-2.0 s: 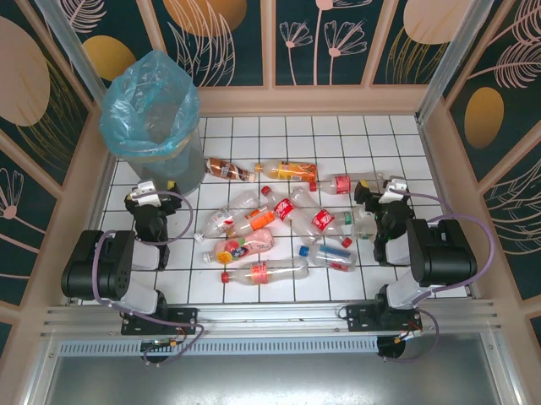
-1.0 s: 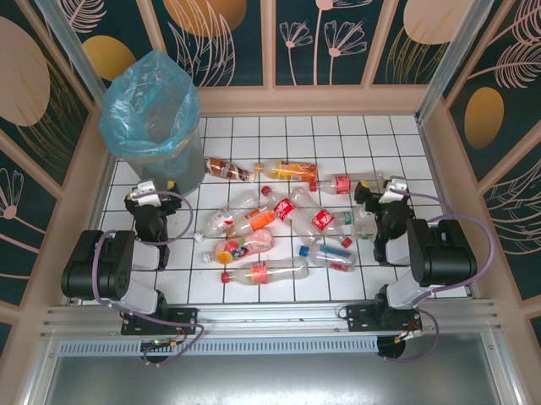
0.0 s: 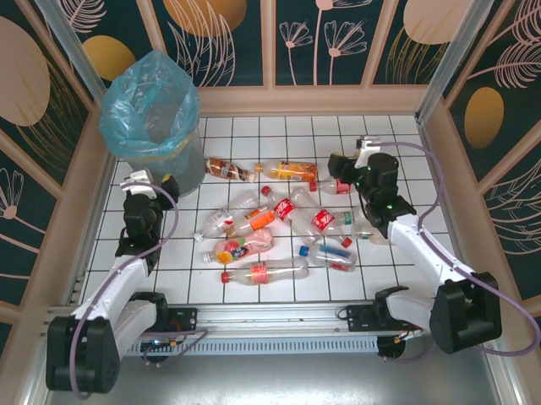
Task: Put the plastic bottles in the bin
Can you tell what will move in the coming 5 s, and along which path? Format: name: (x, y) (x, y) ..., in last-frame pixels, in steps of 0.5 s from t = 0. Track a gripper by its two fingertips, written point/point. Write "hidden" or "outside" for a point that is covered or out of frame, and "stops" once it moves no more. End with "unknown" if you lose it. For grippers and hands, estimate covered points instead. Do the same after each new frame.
clear Coca-Cola bottle: (292, 215) (292, 215) (291, 216) (289, 218) (288, 217) (288, 198) (281, 195) (273, 191) (265, 187) (260, 196) (260, 197)
robot's left gripper: (144, 181)/(166, 175) (164, 179)/(184, 174) (171, 181)/(191, 176) (176, 182)/(196, 177) (176, 176)/(196, 170) (174, 155)/(193, 150) (219, 154)/(232, 151) (230, 156)/(243, 152) (231, 156)/(245, 152) (232, 153)/(242, 151) (235, 150)/(235, 150)
robot's right gripper: (335, 155)/(354, 155) (293, 194)/(311, 189) (286, 216)/(301, 210) (285, 225)/(301, 217) (286, 222)/(299, 215) (288, 206)/(299, 201) (277, 193)/(285, 187) (269, 198)/(276, 193) (268, 199)/(274, 194) (264, 206)/(269, 201) (262, 208)/(270, 200)

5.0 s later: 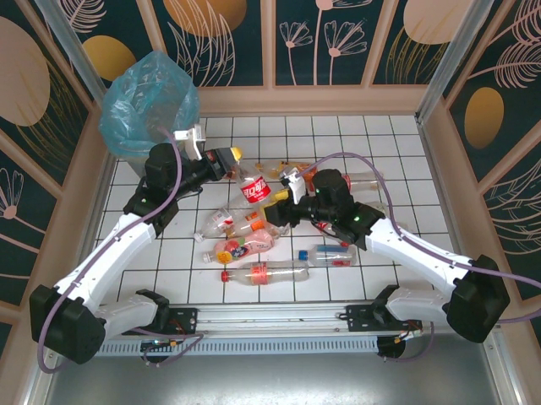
clear Coca-Cola bottle: (260, 197) (203, 85) (159, 96) (162, 113) hidden hidden hidden hidden hidden hidden hidden
clear Coca-Cola bottle: (319, 216) (319, 216) (319, 216) (319, 216) (319, 216) (319, 216) (319, 216) (319, 216) (319, 216) (315, 215) (311, 205)
robot's left gripper: (235, 150)/(235, 150) (148, 46)/(152, 45) (103, 35)/(109, 33) (135, 74)/(141, 73) (133, 86)/(158, 80) (122, 73)/(149, 66) (150, 95)/(170, 93) (240, 165)/(257, 173) (247, 173)/(264, 183) (235, 167)/(254, 177) (238, 155)/(255, 172)
robot's right gripper: (262, 209)/(270, 200) (268, 183)/(292, 168) (268, 182)/(293, 168) (267, 188)/(291, 176) (264, 189)/(287, 179) (258, 186)/(282, 175) (255, 189)/(275, 175) (311, 196)/(335, 190) (307, 215)/(330, 209) (301, 209)/(318, 204) (306, 192)/(318, 189)

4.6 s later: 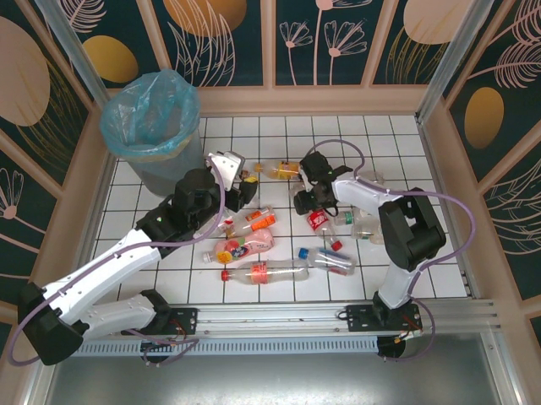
clear Coca-Cola bottle: (314, 214) (310, 202) (305, 190) (299, 187) (291, 189) (285, 178) (280, 164) (247, 139) (172, 99) (156, 111) (168, 137)
robot's left gripper: (234, 166)/(254, 177) (244, 157)/(260, 176) (286, 199)/(281, 217) (305, 231)/(296, 241) (307, 233)/(299, 241) (305, 232)/(301, 236) (306, 228)/(302, 232) (265, 103)/(276, 112) (108, 25)/(122, 24) (144, 82)/(152, 79) (153, 111)/(161, 109)
robot's right gripper: (302, 208)/(317, 203) (308, 186)/(320, 184) (305, 173)/(314, 175) (293, 168)/(298, 173) (285, 174)/(290, 178) (282, 176)/(287, 180) (287, 161)/(301, 174) (348, 121)/(364, 132) (328, 136)/(342, 149) (323, 147)/(337, 158) (322, 149)/(337, 161)

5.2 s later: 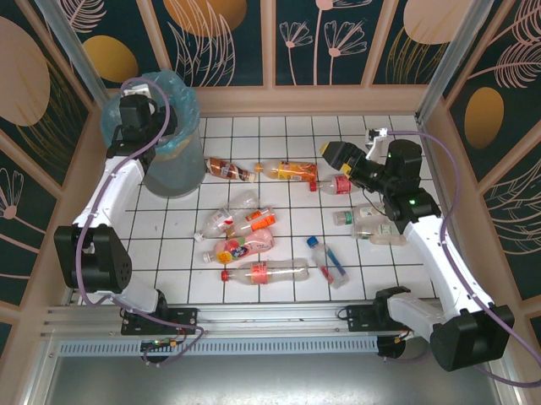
clear bottle with red and yellow label: (266, 273) (266, 273) (266, 273) (266, 273) (266, 274) (264, 273) (263, 264) (265, 227) (265, 209) (259, 204) (256, 200)
robot's left gripper: (146, 115)/(166, 111) (137, 107)/(157, 102) (133, 101)/(152, 97) (192, 147)/(210, 150) (196, 169)/(214, 173) (192, 168)/(211, 172) (191, 163)/(211, 167) (216, 149)/(229, 161) (229, 157)/(233, 170) (229, 160)/(232, 170) (228, 160)/(229, 163)
robot's right gripper: (322, 149)/(337, 161) (321, 149)/(336, 162) (290, 172)/(312, 172) (270, 274)/(276, 241) (275, 284)/(275, 257) (278, 288)/(277, 265) (273, 277)/(272, 261) (274, 234)/(277, 220) (264, 222)/(266, 209) (260, 223)/(261, 211) (258, 223)/(259, 206)

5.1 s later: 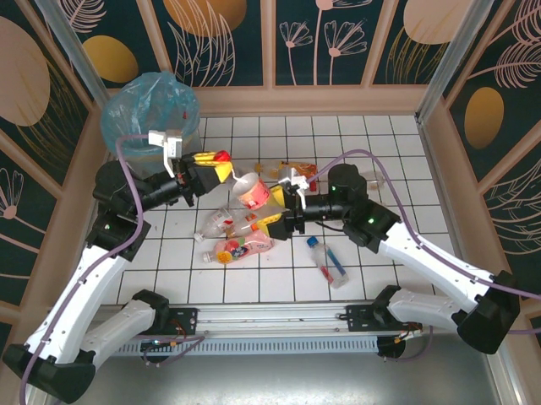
clear bottle with red and yellow label: (256, 199) (213, 138) (152, 97) (145, 118) (151, 140) (155, 141) (163, 145) stops
robot's left gripper: (226, 158)/(228, 161) (177, 117)/(182, 117) (120, 57)/(128, 55) (108, 82)/(115, 80) (134, 127)/(140, 126) (130, 128)/(148, 124) (114, 106)/(138, 101) (116, 91)/(134, 87) (212, 107)/(230, 111) (263, 163)/(278, 170) (267, 172)/(282, 178)
robot's right gripper: (257, 224)/(260, 202) (266, 204)/(280, 174) (258, 208)/(273, 179) (240, 233)/(252, 201) (240, 236)/(253, 203) (240, 237)/(253, 205) (238, 236)/(251, 204) (252, 204)/(273, 183) (289, 172)/(313, 165) (324, 190)/(350, 174) (343, 195)/(367, 181)

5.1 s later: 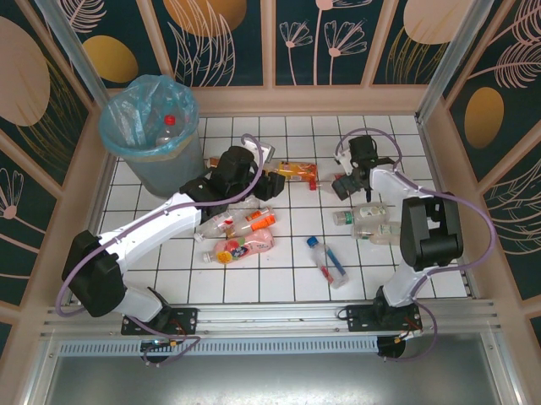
clear bottle with red label: (347, 181) (346, 172) (340, 165) (340, 165) (340, 164) (338, 164) (337, 164) (325, 169) (304, 179) (295, 185) (295, 187)
robot's left gripper: (267, 172)/(282, 178) (267, 172)/(282, 178) (267, 169)/(282, 175) (264, 171)/(279, 176) (262, 171)/(277, 176) (261, 171)/(277, 177) (251, 159)/(270, 172) (283, 193)/(285, 222) (292, 211)/(288, 228) (297, 216)/(293, 226) (298, 220)/(296, 224)
robot's right gripper: (343, 189)/(367, 174) (340, 190)/(363, 176) (335, 171)/(361, 162) (347, 138)/(368, 155) (341, 143)/(358, 162) (346, 159)/(355, 170) (356, 154)/(363, 165) (312, 156)/(318, 165) (298, 161)/(305, 170) (288, 169)/(294, 177) (287, 170)/(296, 181)

